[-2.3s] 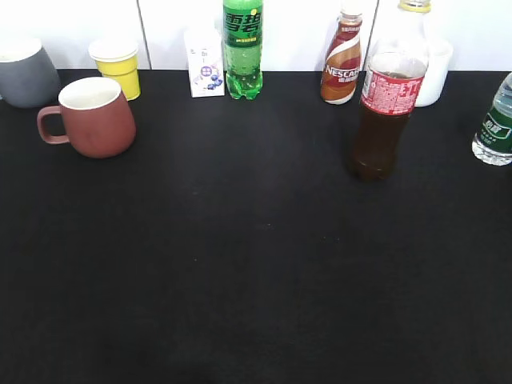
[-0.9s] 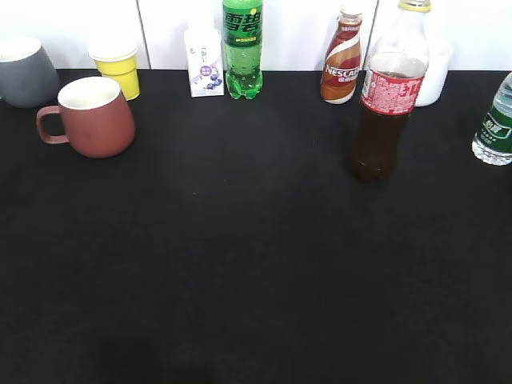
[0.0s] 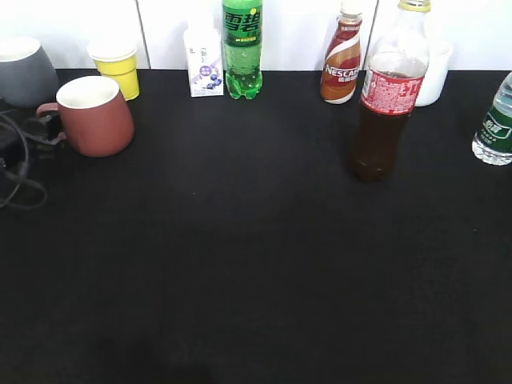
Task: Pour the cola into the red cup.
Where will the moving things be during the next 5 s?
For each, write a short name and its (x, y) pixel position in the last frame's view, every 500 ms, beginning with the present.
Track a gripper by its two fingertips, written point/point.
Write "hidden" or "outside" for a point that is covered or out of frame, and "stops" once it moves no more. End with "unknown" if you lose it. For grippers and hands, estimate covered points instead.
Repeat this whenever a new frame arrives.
red cup: (92, 116) (98, 110) (119, 105) (133, 104) (134, 107) (135, 109) (136, 110) (170, 137) (294, 149) (331, 149) (332, 148)
cola bottle with red label: (390, 93) (390, 93) (390, 93) (390, 93) (390, 93) (390, 93) (389, 92) (392, 69) (419, 15) (429, 7) (428, 15)
robot's left gripper: (23, 121)/(58, 122) (77, 105)/(80, 106) (91, 59)/(94, 60) (107, 68)/(110, 70) (108, 70)/(111, 72) (108, 71)/(111, 73) (106, 70)/(109, 72) (116, 79)/(119, 81) (269, 82)/(272, 85) (295, 90)/(297, 93) (296, 88)/(298, 91)
robot's right gripper: outside outside outside outside (490, 121)/outside (390, 118)/(436, 105) (358, 94)/(398, 82) (352, 95)/(380, 83) outside (387, 11)/outside (391, 10)/outside

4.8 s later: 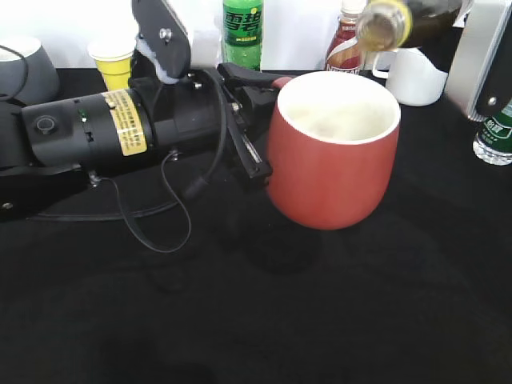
red cup: (331, 149) (333, 148) (333, 150) (332, 154) (232, 91) (134, 80) (110, 118) (114, 121) stops
cola bottle with red label: (430, 13) (424, 17) (424, 16) (431, 3) (417, 20) (413, 26) (412, 25) (409, 32) (390, 74) (390, 79) (390, 82)
robot's left gripper: (295, 90)/(297, 93) (296, 87)/(299, 90) (296, 88)/(299, 91) (296, 93)/(299, 96) (212, 52)/(215, 54) (87, 47)/(90, 48) (80, 108)/(83, 109) (51, 116)/(70, 120) (39, 79)/(61, 86) (40, 86)/(62, 94) (38, 160)/(60, 162)
robot's right gripper: (390, 11)/outside (391, 10)/outside (392, 9)/outside outside outside outside outside outside (358, 80)/(389, 70) (361, 110)/(401, 103) (420, 101)/(467, 80)

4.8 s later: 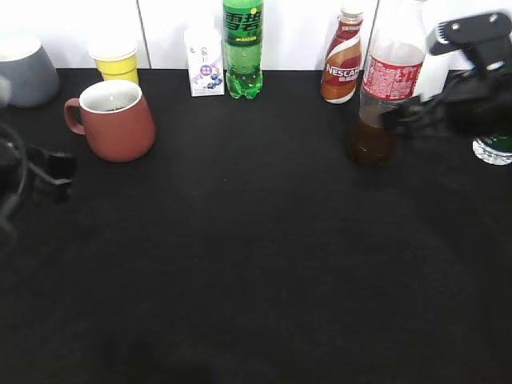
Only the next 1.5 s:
robot's left gripper: (51, 161)/(72, 166) outside outside outside
robot's right gripper: (384, 122)/(427, 109) (456, 88)/(509, 59) outside outside

